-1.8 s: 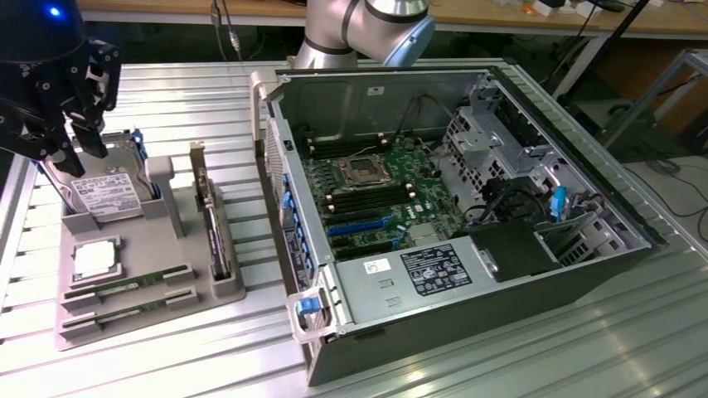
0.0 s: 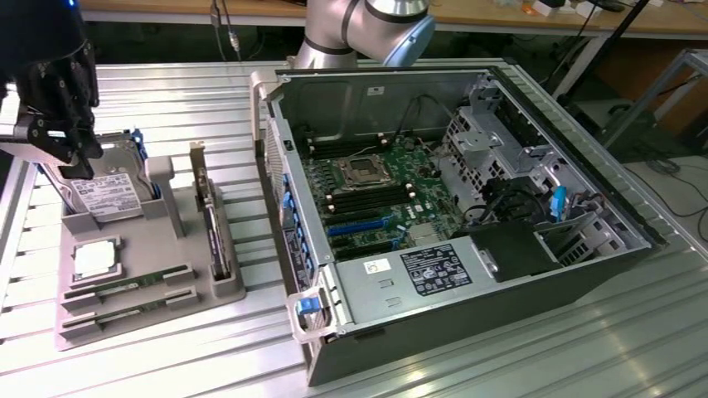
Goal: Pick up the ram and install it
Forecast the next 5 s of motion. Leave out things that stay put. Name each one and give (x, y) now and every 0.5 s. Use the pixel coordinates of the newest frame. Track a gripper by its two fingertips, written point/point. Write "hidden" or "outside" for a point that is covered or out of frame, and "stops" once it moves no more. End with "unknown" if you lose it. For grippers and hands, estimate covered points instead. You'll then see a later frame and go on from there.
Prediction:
black two-finger gripper: (80, 177)/(91, 156) (81, 178)/(90, 157) (82, 179)/(88, 158) (83, 184)/(89, 163) (84, 194)/(91, 171) (86, 205)/(92, 182) (88, 220)/(95, 196) (92, 237)/(98, 212) (95, 253)/(101, 228) (97, 265)/(103, 240) (99, 274)/(105, 249)

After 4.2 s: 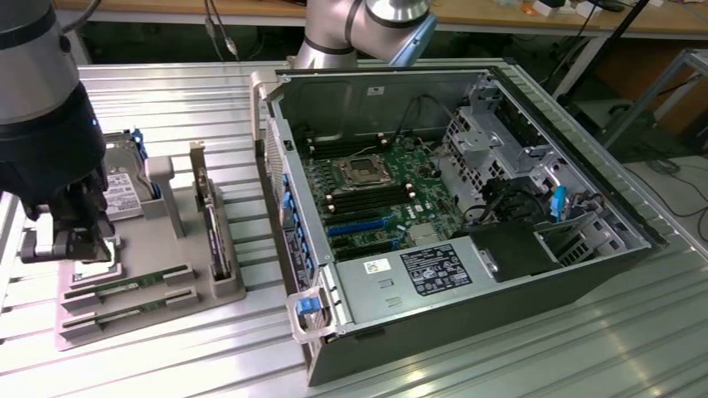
black two-finger gripper: (96, 260)/(102, 234) (98, 269)/(103, 243) (100, 277)/(105, 252) (102, 286)/(107, 261) (105, 295)/(109, 270) (110, 302)/(114, 276) (113, 306)/(117, 279) (115, 307)/(118, 281) (115, 307)/(118, 281) (116, 310)/(120, 283) (118, 314)/(122, 287)

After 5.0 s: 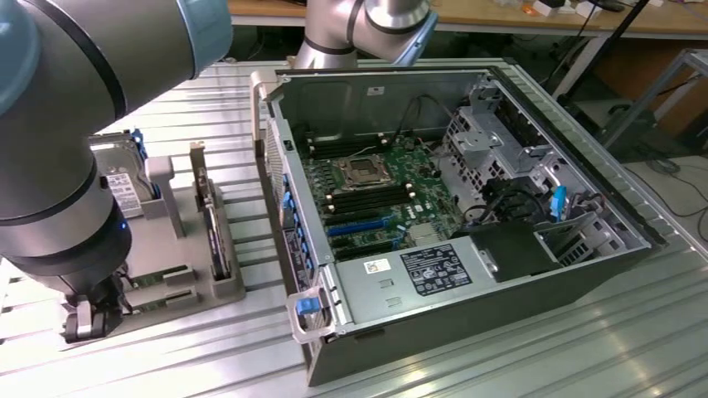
black two-finger gripper: (118, 314)/(122, 287) (119, 315)/(123, 288) (121, 315)/(123, 290) (123, 316)/(125, 292) (125, 320)/(127, 296) (126, 321)/(129, 298) (127, 322)/(129, 298) (127, 321)/(129, 299) stops

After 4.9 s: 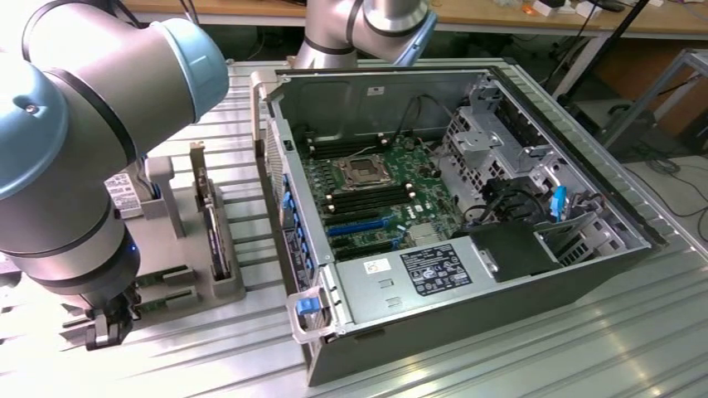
green RAM stick: (129, 311) (129, 311) (129, 311) (129, 311) (128, 310) (128, 309) (127, 309) (126, 308) (126, 306) (124, 302) (120, 298)
black two-finger gripper: (127, 315)/(129, 304) (128, 312)/(129, 306) (128, 311)/(128, 306) (128, 311)/(128, 306) (127, 310)/(127, 306) (126, 309)/(126, 305) (126, 309)/(126, 304) (125, 308)/(125, 303) (125, 306)/(125, 301) (123, 302)/(123, 298) (119, 298)/(119, 293)

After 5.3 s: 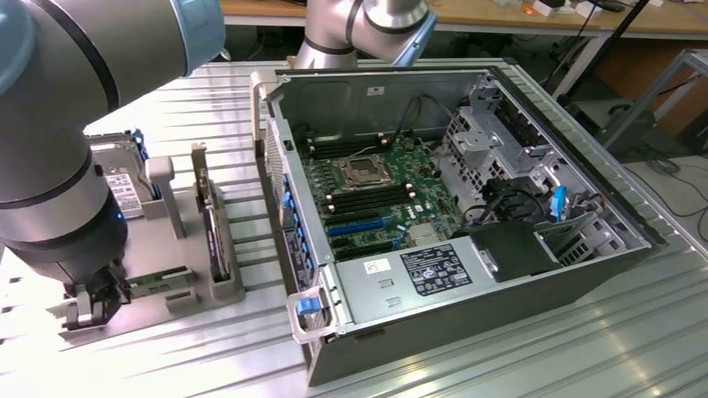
green RAM stick: (118, 295) (114, 290) (108, 285) (102, 279) (95, 270) (88, 262) (90, 257) (96, 253) (106, 248) (120, 245) (135, 242)
black two-finger gripper: (117, 295)/(117, 291) (112, 290)/(112, 286) (108, 285)/(108, 281) (103, 279)/(103, 275) (97, 271)/(97, 266) (91, 263)/(91, 259) (92, 258)/(92, 254) (98, 254)/(98, 249) (110, 250)/(110, 245) (123, 247)/(123, 242) (137, 244)/(137, 239)

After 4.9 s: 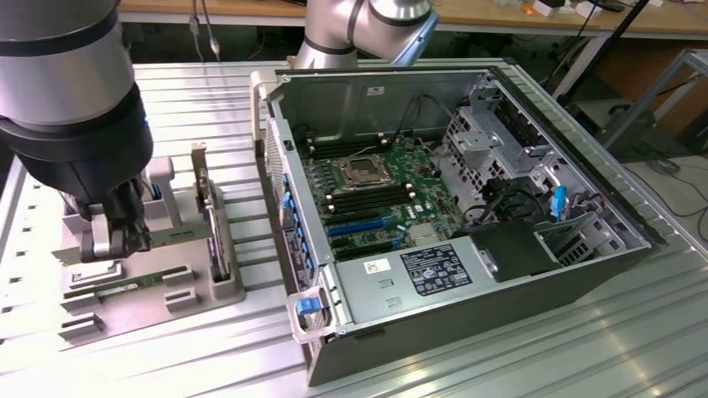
green RAM stick: (132, 243) (147, 239) (153, 232) (161, 220) (170, 207) (179, 198) (188, 188) (196, 179) (205, 170) (210, 168) (214, 168)
black two-finger gripper: (134, 244)/(134, 240) (148, 240)/(148, 235) (154, 233)/(154, 229) (162, 222)/(162, 217) (170, 209)/(170, 205) (179, 200)/(179, 196) (189, 191)/(188, 187) (198, 182)/(197, 178) (207, 173)/(206, 169) (212, 171)/(211, 167) (217, 171)/(216, 167)

